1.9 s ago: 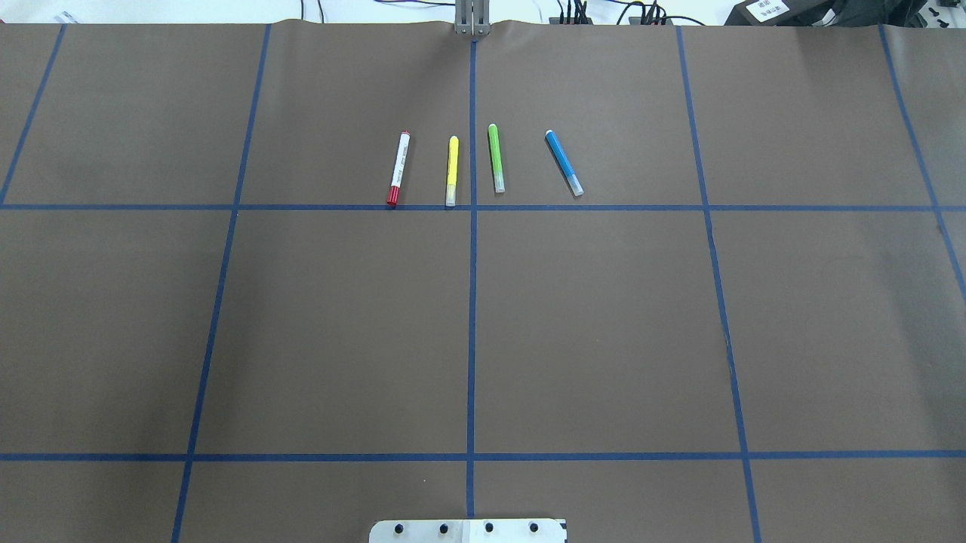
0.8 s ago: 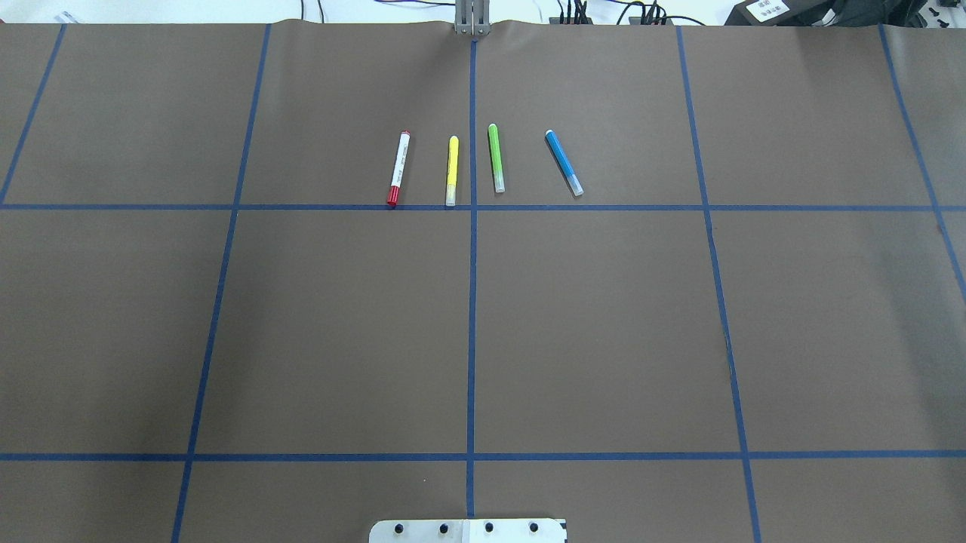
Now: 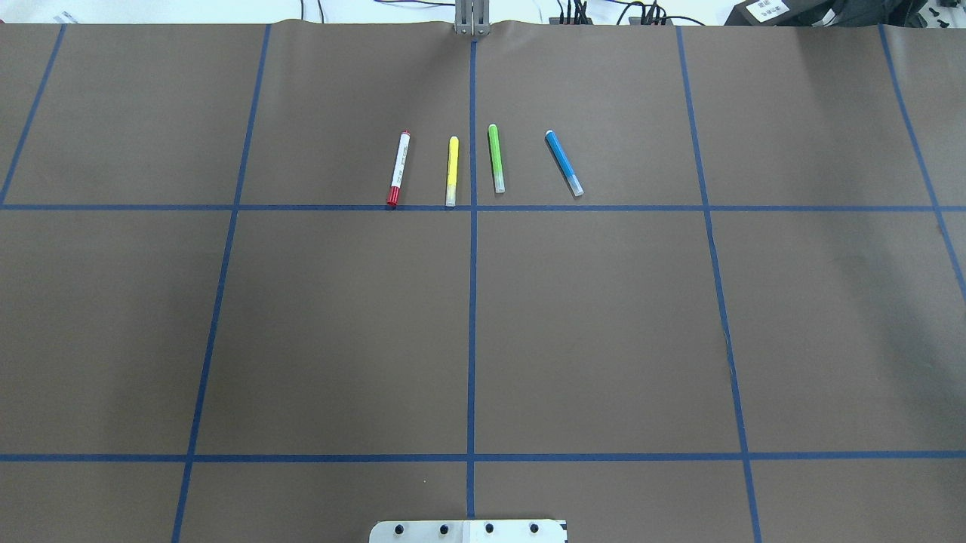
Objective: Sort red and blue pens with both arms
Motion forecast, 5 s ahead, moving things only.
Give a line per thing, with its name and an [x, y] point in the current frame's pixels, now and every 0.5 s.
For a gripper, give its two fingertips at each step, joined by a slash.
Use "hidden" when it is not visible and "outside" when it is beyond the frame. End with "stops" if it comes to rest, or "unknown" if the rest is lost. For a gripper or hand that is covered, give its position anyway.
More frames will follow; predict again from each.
robot's left gripper: outside [84, 125]/[140, 141] [221, 141]/[277, 148] [307, 143]/[361, 148] [345, 151]/[395, 156] [360, 170]/[403, 176] [371, 179]/[409, 183] [377, 183]/[411, 187] [381, 187]/[412, 191] [382, 192]/[411, 195] [387, 196]/[407, 198]
robot's right gripper: outside [923, 142]/outside [849, 144]/[904, 142] [775, 148]/[828, 143] [728, 138]/[780, 134] [706, 128]/[759, 126] [700, 126]/[752, 124] stops

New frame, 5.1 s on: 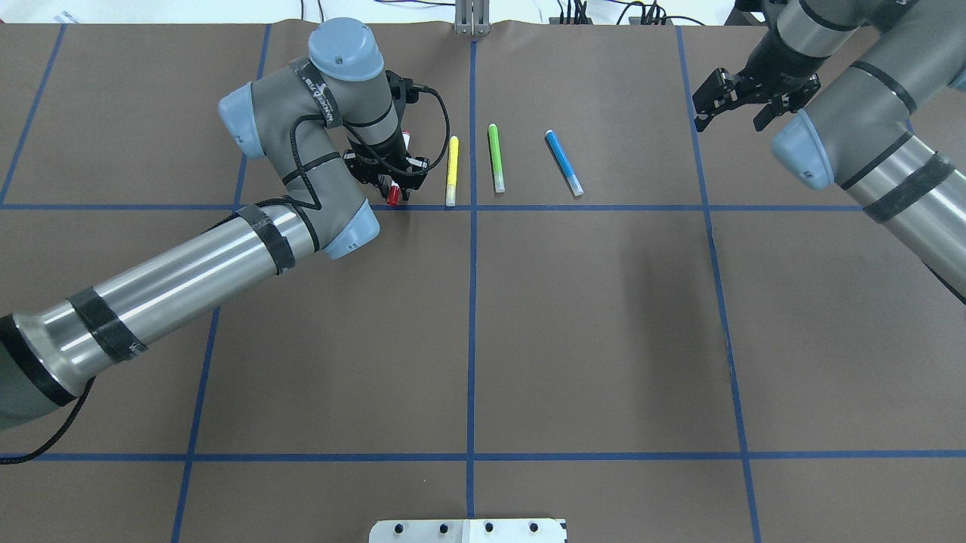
white marker with red cap: [400, 169] [400, 158] [386, 134] [348, 114] [266, 110] [161, 89] [148, 86] [138, 80] [123, 80] [117, 84] [107, 86]
robot's left gripper: [389, 197]/[405, 198] [394, 188]/[403, 189] [378, 166]/[387, 166] [348, 143]/[358, 143] [261, 144]/[271, 143] [157, 123]/[168, 123] [140, 121]/[151, 121] [134, 115]/[145, 114] [119, 116]/[130, 116] [113, 120]/[124, 119] [109, 120]/[121, 120]
robot's right gripper: [697, 129]/[750, 128] [698, 129]/[751, 128] [687, 119]/[741, 123] [632, 114]/[683, 115] [590, 118]/[640, 115] [570, 134]/[618, 128] [565, 169]/[606, 158] [565, 189]/[599, 176] [566, 194]/[595, 184] [567, 194]/[591, 186] [572, 193]/[582, 189]

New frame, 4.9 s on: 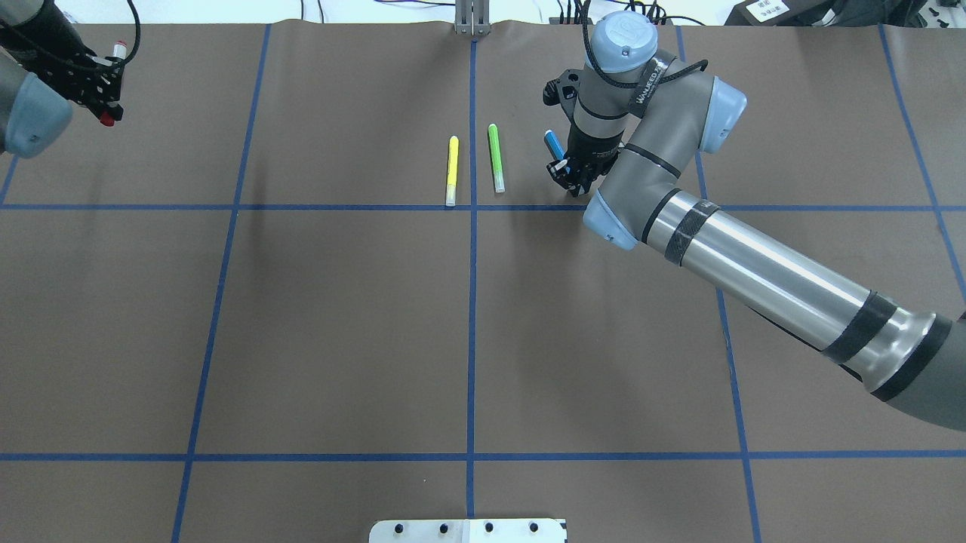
white marker with red cap: [113, 84] [63, 95] [30, 103] hidden hidden hidden hidden hidden hidden hidden hidden
blue pen: [563, 163] [569, 149] [594, 131] [653, 105] [724, 88] [804, 77] [883, 76] [927, 102] [945, 113] [952, 120] [958, 130]
robot's left gripper: [110, 120]/[121, 120] [85, 127]/[97, 126] outside outside outside outside outside outside outside outside outside
robot's right gripper: [571, 193]/[584, 188] [572, 185]/[580, 183] [592, 162]/[600, 160] [650, 134]/[659, 131] [730, 123]/[739, 120] [827, 108]/[837, 104] [892, 109]/[902, 106] [942, 141]/[953, 138] [960, 152]/outside outside outside

